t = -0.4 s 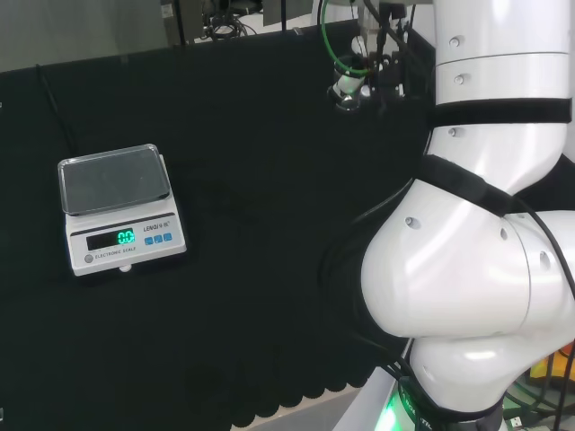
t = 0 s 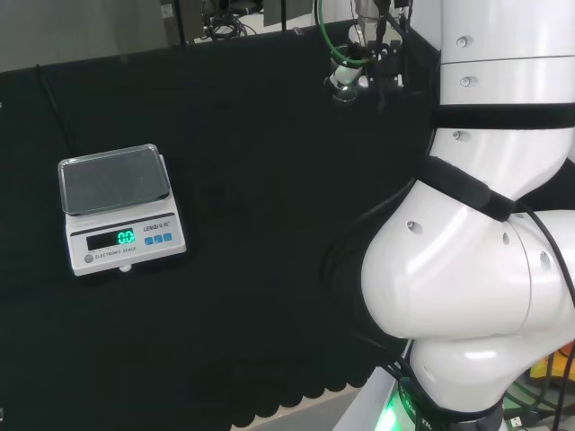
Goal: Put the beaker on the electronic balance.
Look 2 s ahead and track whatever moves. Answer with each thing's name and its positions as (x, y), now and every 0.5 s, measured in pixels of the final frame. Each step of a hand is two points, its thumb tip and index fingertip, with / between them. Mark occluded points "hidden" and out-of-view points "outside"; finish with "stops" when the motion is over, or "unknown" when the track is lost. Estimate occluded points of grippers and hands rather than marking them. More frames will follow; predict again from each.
clear glass beaker: (346, 75) (324, 75) (239, 87) (138, 125) (113, 161)
five-fingered robot hand: (330, 85)/(342, 66) (309, 85)/(321, 66) (228, 99)/(235, 76) (136, 143)/(135, 113) (111, 179)/(108, 146)

